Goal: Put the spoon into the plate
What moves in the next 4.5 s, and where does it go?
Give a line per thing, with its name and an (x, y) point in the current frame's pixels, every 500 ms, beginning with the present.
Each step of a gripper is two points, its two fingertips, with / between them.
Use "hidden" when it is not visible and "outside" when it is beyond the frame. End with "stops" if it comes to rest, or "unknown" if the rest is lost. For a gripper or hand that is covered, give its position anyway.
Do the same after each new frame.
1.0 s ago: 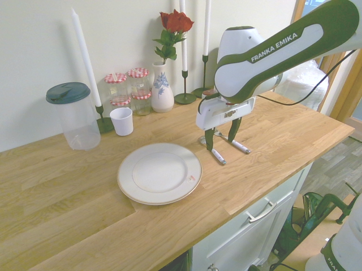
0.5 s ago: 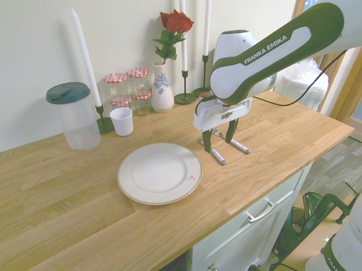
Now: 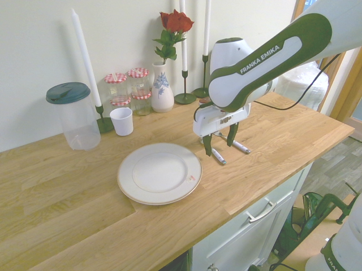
white-handled spoon: (213, 150) (213, 150) (213, 150) (214, 150) (215, 150) (212, 145) (193, 145) (171, 161) (164, 170) (162, 174)
gripper: (229, 143)/(211, 151) (230, 145)/(211, 153) (230, 147)/(211, 155) (226, 150)/(213, 156) (223, 151)/(217, 153) (218, 148)/(217, 149) (201, 143)/(200, 143) (177, 161)/(176, 162) (169, 171)/(168, 172) (169, 175)/(168, 176)

